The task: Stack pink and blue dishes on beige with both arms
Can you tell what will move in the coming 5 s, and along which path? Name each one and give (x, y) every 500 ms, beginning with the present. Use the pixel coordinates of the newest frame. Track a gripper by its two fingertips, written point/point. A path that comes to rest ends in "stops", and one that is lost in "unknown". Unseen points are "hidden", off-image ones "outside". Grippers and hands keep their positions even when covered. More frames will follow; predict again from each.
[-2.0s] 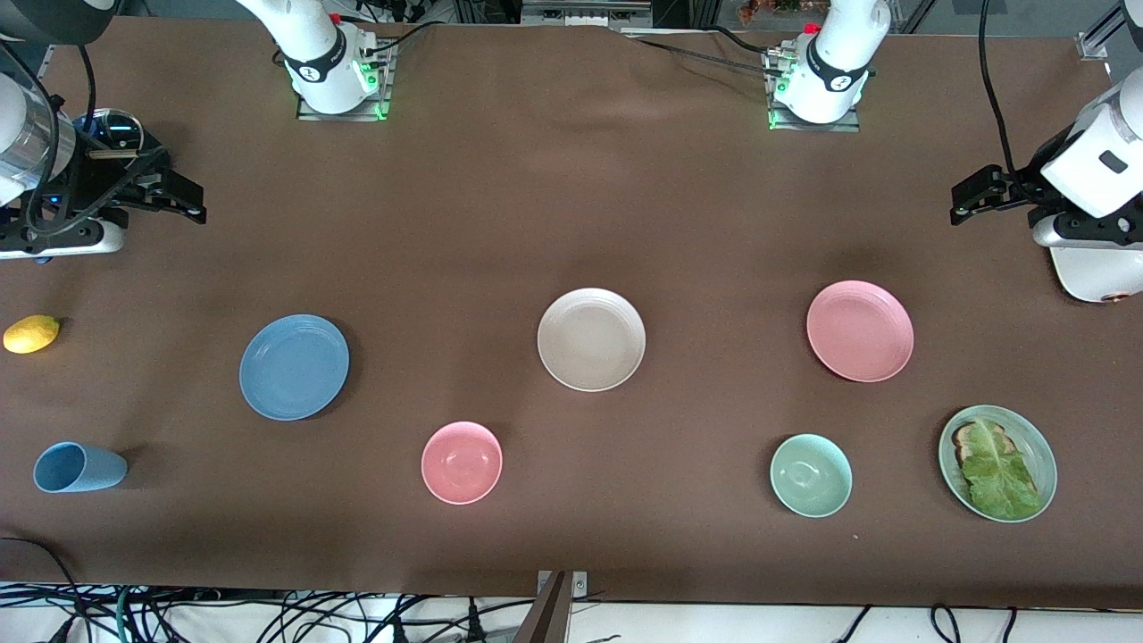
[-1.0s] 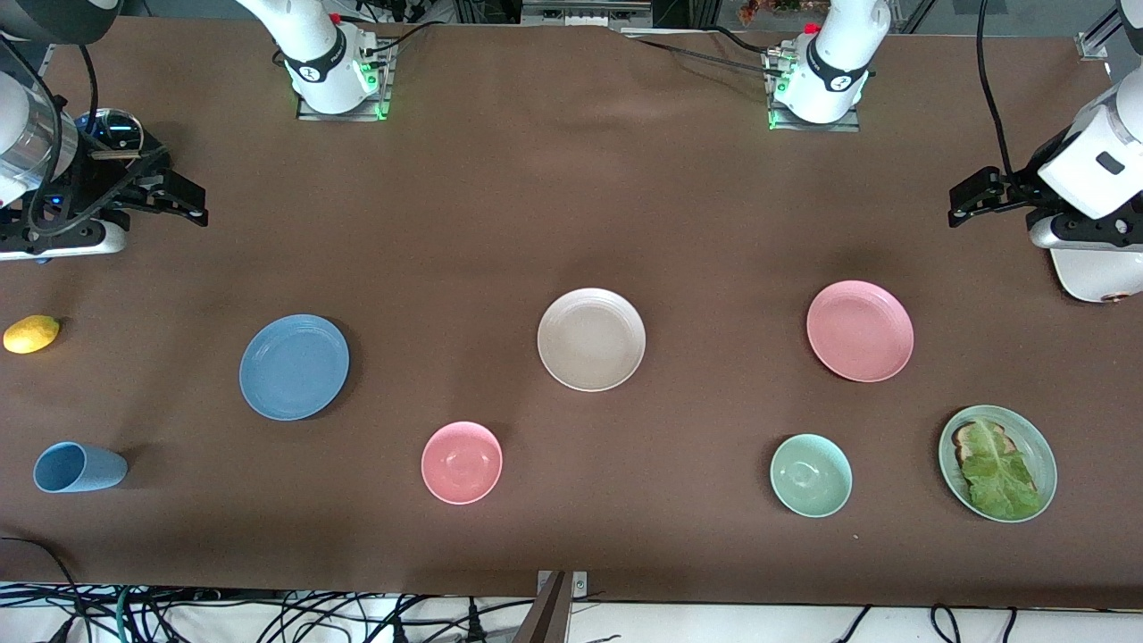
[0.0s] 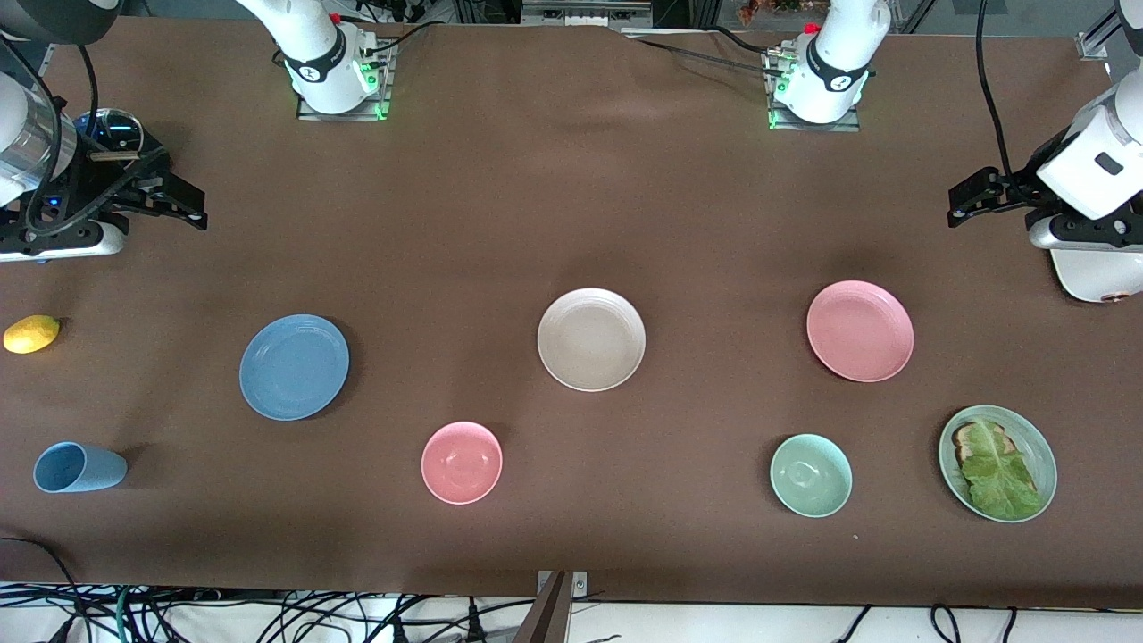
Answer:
robot's left gripper: (952, 220)/(1024, 223) (952, 220)/(1024, 223) (952, 220)/(1024, 223) (947, 219)/(1020, 223) (947, 220)/(1019, 224) (946, 221)/(1017, 225) (946, 222)/(1019, 226) (947, 222)/(1019, 226) (960, 234)/(1033, 237) (940, 268)/(1006, 269) (916, 306)/(970, 304)
robot's right gripper: (129, 226)/(201, 222) (129, 226)/(201, 222) (129, 226)/(201, 222) (129, 226)/(201, 222) (129, 226)/(201, 222) (129, 226)/(201, 222) (129, 227)/(201, 222) (129, 227)/(201, 222) (129, 227)/(201, 222) (121, 238)/(194, 234) (102, 253)/(176, 250)

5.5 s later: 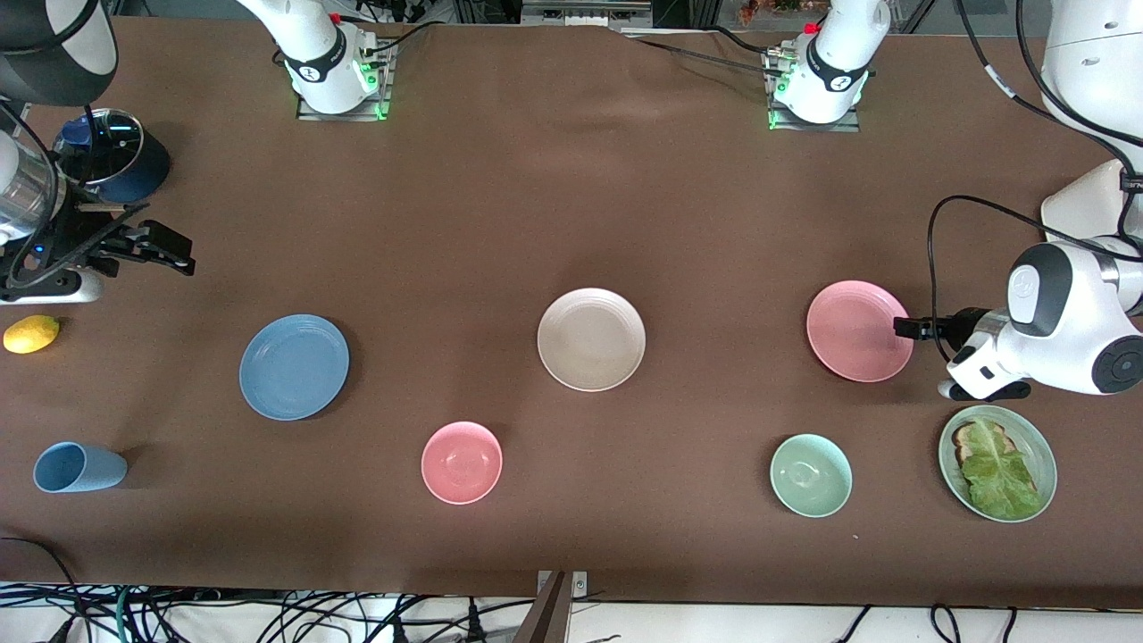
pink plate: (859, 330) (859, 330) (859, 330) (855, 328) (846, 327) (817, 328) (737, 327) (636, 318) (594, 325) (585, 327) (585, 331)
robot's left gripper: (898, 322)/(946, 321) (887, 320)/(932, 321) (880, 317)/(923, 317) (886, 315)/(903, 316) (898, 318)/(903, 318) (876, 319)/(879, 319) (795, 314)/(798, 313) (680, 304)/(682, 304) (640, 308)/(643, 308) (629, 312)/(631, 312) (634, 317)/(637, 317)
robot's right gripper: (119, 269)/(189, 267) (170, 328)/(231, 326) (162, 331)/(222, 331) (190, 342)/(241, 340) (203, 357)/(251, 355) (218, 364)/(261, 362) (225, 364)/(258, 363) (232, 364)/(255, 363) (240, 364)/(249, 364) stops

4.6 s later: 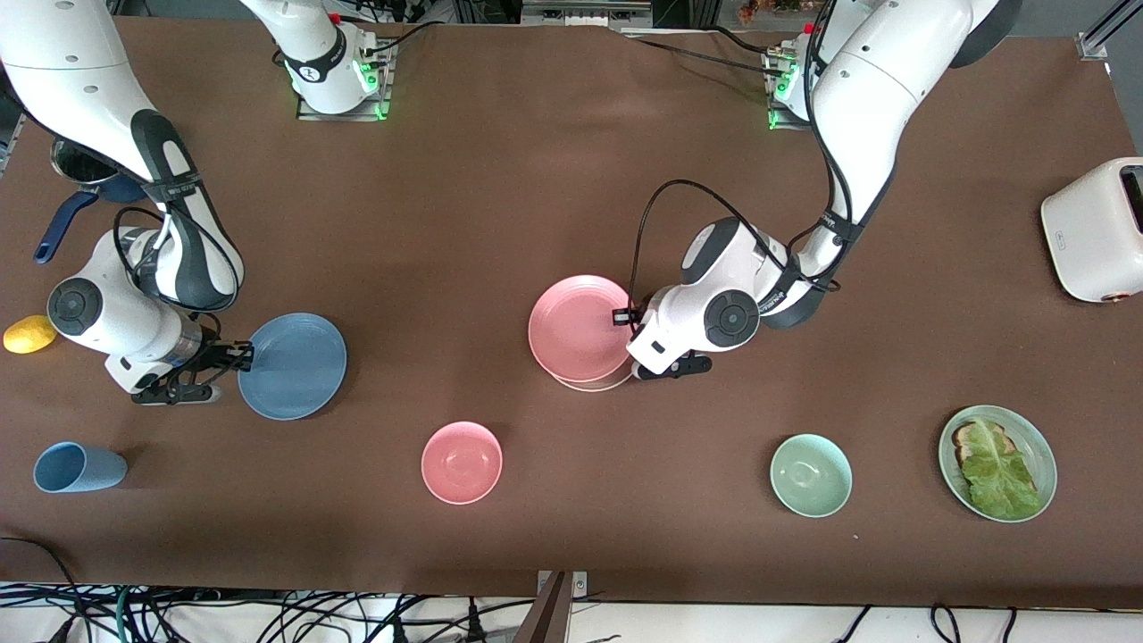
blue plate: (291, 366) (296, 364) (302, 363) (318, 361) (362, 351) (453, 333) (537, 326) (581, 324) (593, 327) (593, 329) (589, 336)
robot's left gripper: (629, 313)/(632, 313) (634, 317)/(637, 317) (638, 326)/(656, 324) (648, 334)/(693, 328) (738, 346)/(786, 337) (829, 342)/(879, 337) (921, 333)/(974, 329) (952, 305)/(1014, 300) (959, 252)/(1032, 249) stops
robot's right gripper: (242, 365)/(245, 365) (242, 364)/(244, 364) (247, 362)/(249, 362) (247, 363)/(249, 362) (289, 353)/(291, 353) (392, 322)/(395, 323) (489, 309)/(491, 310) (527, 303)/(529, 304) (544, 306)/(546, 307) (543, 307)/(545, 308) (531, 309)/(552, 317)

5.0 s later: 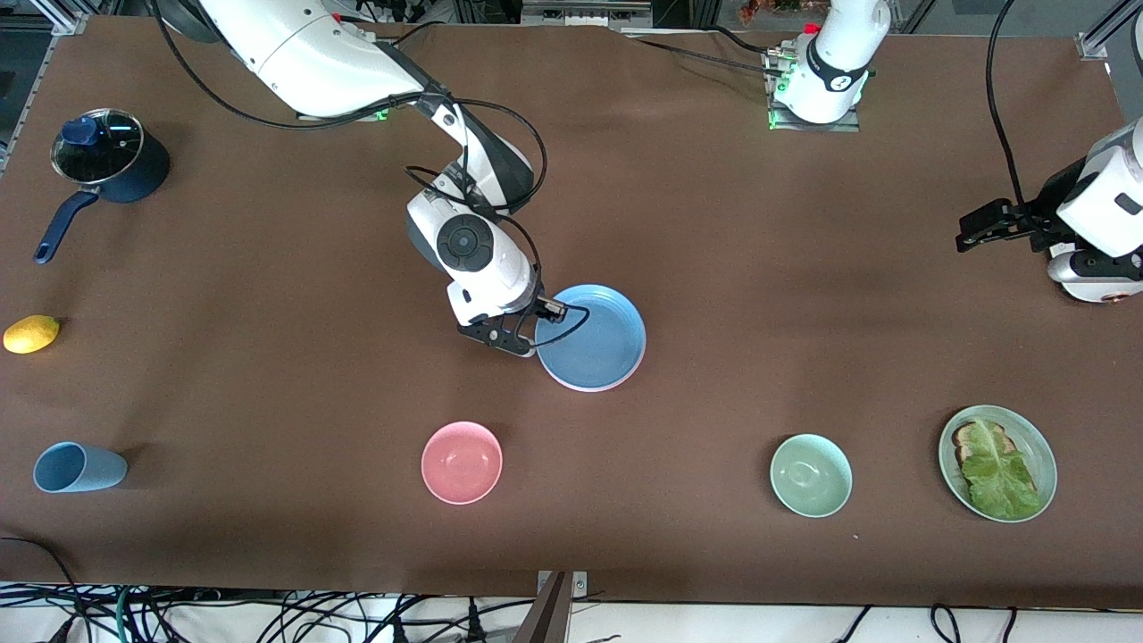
robot's right gripper: (532, 310)/(550, 316) (497, 317)/(543, 332) (333, 343)/(392, 347) (201, 319)/(267, 324) (146, 287)/(218, 297) (155, 284)/(225, 294) (152, 260)/(220, 273) (134, 254)/(197, 272) (99, 261)/(167, 268) (101, 263)/(170, 267) (135, 265)/(204, 267)

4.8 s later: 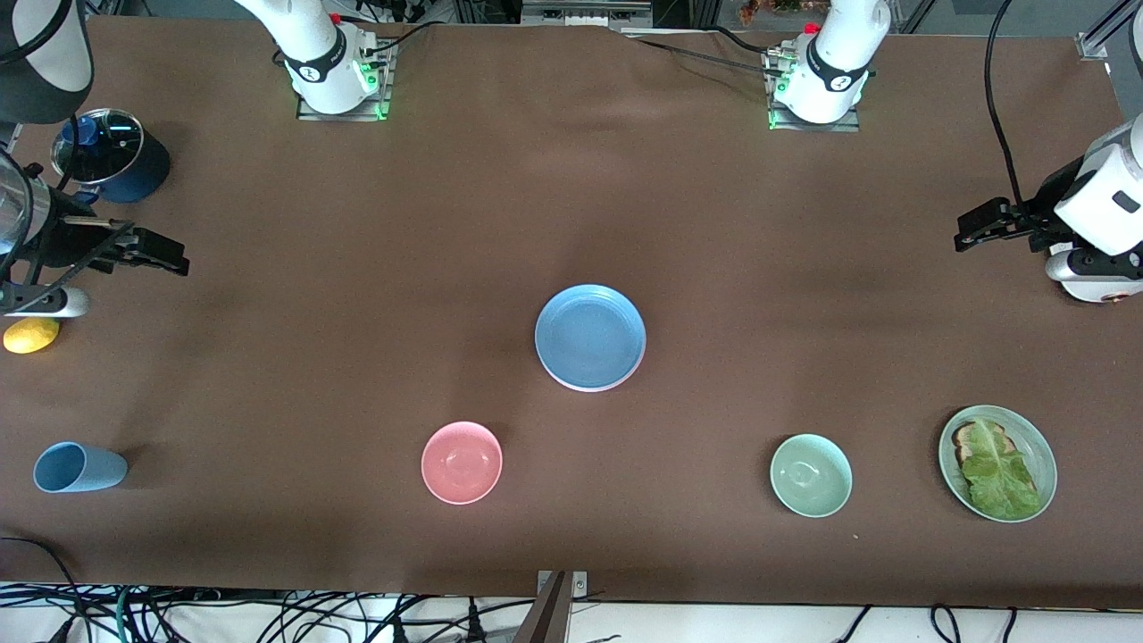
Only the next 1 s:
robot's right gripper: (114, 264)/(183, 267) (136, 264)/(206, 267) (130, 264)/(200, 267)

